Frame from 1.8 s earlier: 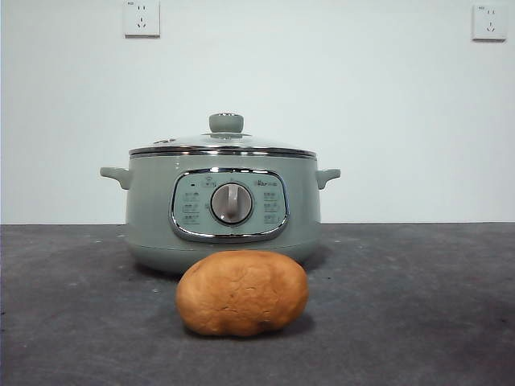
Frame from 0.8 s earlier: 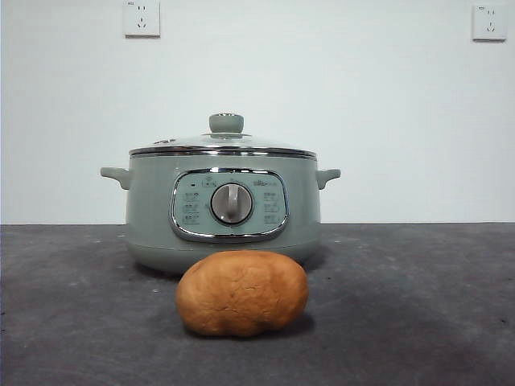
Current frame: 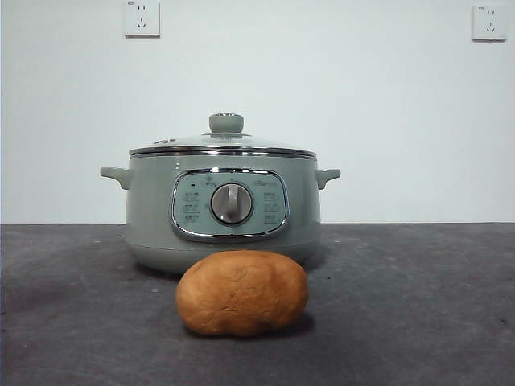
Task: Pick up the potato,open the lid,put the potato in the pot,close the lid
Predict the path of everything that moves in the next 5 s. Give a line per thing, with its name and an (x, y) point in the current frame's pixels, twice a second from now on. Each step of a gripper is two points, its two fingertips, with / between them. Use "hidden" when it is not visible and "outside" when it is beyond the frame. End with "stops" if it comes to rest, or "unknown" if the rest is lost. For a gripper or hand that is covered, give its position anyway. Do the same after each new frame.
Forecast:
orange-brown potato: (242, 293) (242, 293) (242, 293) (242, 293) (240, 294) (306, 216) (430, 61) hidden hidden hidden hidden
left gripper: outside (4, 20)/(7, 11) (15, 52)/(18, 46) (12, 56)/(15, 49) (9, 60)/(13, 52) (29, 62)/(34, 55) (115, 59)/(120, 54) (194, 80)/(225, 70) (199, 117)/(252, 109) (199, 133)/(251, 132) (209, 129)/(245, 129)
right gripper: outside outside (293, 96)/(348, 129) (239, 219)/(284, 221) (205, 317)/(237, 294) (291, 243)/(313, 225) (383, 133)/(406, 125) outside outside outside outside

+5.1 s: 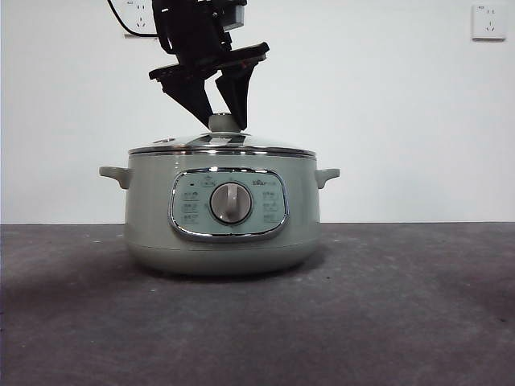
orange-brown potato: hidden (400, 2) (312, 21) (231, 132) hidden hidden hidden hidden hidden hidden hidden
glass lid with green knob: (223, 141) (194, 114) (109, 105) (56, 106) (57, 105) (92, 104) (162, 103) (216, 113) (227, 133) (219, 138) (224, 139)
left gripper: (211, 128)/(244, 129) (183, 96)/(215, 97) (101, 83)/(133, 88) (48, 85)/(80, 88) (47, 85)/(80, 86) (80, 84)/(113, 84) (150, 83)/(183, 81) (202, 92)/(237, 90) (214, 117)/(248, 116) (208, 123)/(241, 124) (212, 126)/(245, 125)
right gripper: outside outside (252, 31)/(312, 42) (206, 134)/(253, 137) (196, 186)/(240, 188) (208, 155)/(261, 159) (299, 3)/(311, 3) outside outside outside outside

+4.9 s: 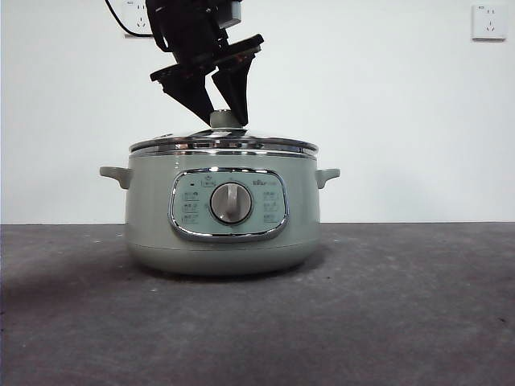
left gripper: (212, 125)/(245, 125) (212, 127)/(245, 129) (212, 127)/(252, 126) (182, 77)/(213, 72) (159, 40)/(182, 31) outside outside outside outside outside outside

